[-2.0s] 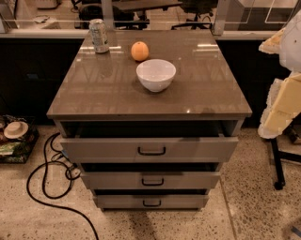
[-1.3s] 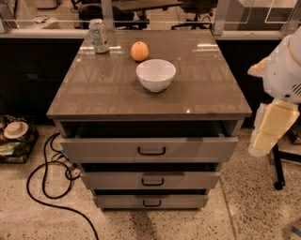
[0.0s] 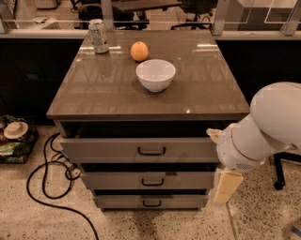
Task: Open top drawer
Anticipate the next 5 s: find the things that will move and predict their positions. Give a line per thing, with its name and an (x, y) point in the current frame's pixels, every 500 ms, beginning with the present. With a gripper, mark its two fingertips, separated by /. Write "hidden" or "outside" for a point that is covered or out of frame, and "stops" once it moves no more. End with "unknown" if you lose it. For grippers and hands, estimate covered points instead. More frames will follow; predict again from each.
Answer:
white gripper with yellow fingers: (207, 131)/(217, 203) (203, 132)/(211, 203) (192, 138)/(200, 206) (178, 143)/(186, 209) (165, 143)/(176, 207) (155, 148)/(168, 209) (148, 151)/(162, 211) (148, 149)/(162, 209) (150, 145)/(163, 206) (151, 143)/(162, 203) (151, 144)/(160, 201)

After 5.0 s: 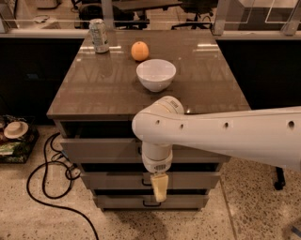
gray top drawer: (150, 143) (150, 147) (150, 150) (150, 151) (150, 151) (150, 151) (149, 152) (150, 152) (150, 153) (150, 154) (149, 156)
white gripper with yellow fingers: (151, 144)/(160, 201) (152, 154)/(156, 186) (153, 163)/(154, 178) (153, 164)/(154, 176) (153, 165)/(154, 175) (153, 166)/(154, 176) (152, 168)/(153, 177) (152, 168)/(153, 177) (152, 170)/(153, 178) (152, 171)/(153, 179) (152, 176)/(153, 183)

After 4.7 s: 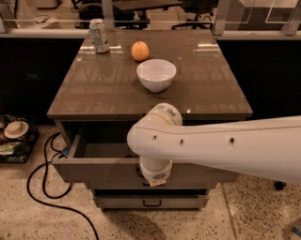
gray top drawer: (150, 154) (149, 157) (149, 159) (149, 162) (149, 163) (150, 164) (150, 165) (149, 166) (150, 167) stops
white gripper with yellow fingers: (152, 172)/(153, 179) (152, 178)/(152, 185) (152, 184)/(152, 191) (151, 189)/(152, 195) (150, 191)/(151, 198) (151, 193)/(152, 200) (151, 195)/(151, 203) (150, 198)/(151, 206) (150, 201)/(151, 210) (151, 212)/(151, 221) (151, 223)/(152, 233)

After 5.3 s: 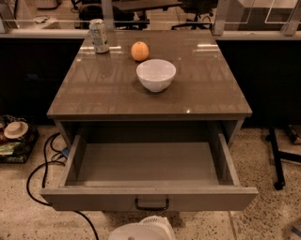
gray top drawer: (149, 168) (149, 168) (149, 168) (149, 163) (149, 157) (149, 153) stops
white gripper with yellow fingers: (150, 225)/(150, 236) (151, 224)/(152, 236) (156, 221)/(157, 238) (170, 200)/(172, 236) (184, 178)/(188, 234) (194, 161)/(200, 229) (197, 152)/(203, 220) (203, 137)/(207, 195) (205, 141)/(207, 173) (205, 149)/(206, 163) (204, 152)/(205, 159)

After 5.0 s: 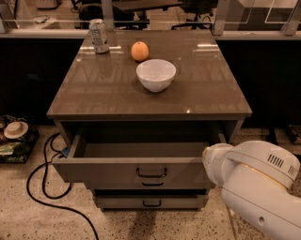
gray top drawer: (149, 153) (149, 153) (149, 153) (149, 153) (149, 153) (149, 154) (149, 156) (149, 164) (149, 169) (149, 174) (149, 175)
white gripper with yellow fingers: (204, 152)/(205, 159) (200, 146)/(201, 152) (193, 134)/(194, 140) (193, 132)/(194, 138) (195, 133)/(196, 140) (198, 144)/(199, 150) (200, 159)/(201, 165) (200, 167)/(201, 173) (200, 177)/(202, 183) (201, 185)/(202, 191) (202, 193)/(203, 199)

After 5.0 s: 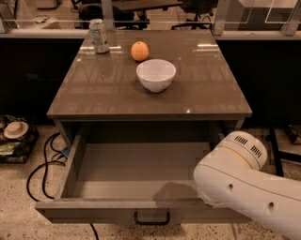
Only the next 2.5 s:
gray top drawer: (149, 175) (149, 177) (149, 178) (149, 180) (149, 185) (149, 190)
white gripper with yellow fingers: (202, 193)/(203, 199) (204, 196)/(205, 202) (205, 195)/(207, 205) (204, 191)/(210, 210) (202, 180)/(215, 221) (200, 169)/(221, 232)

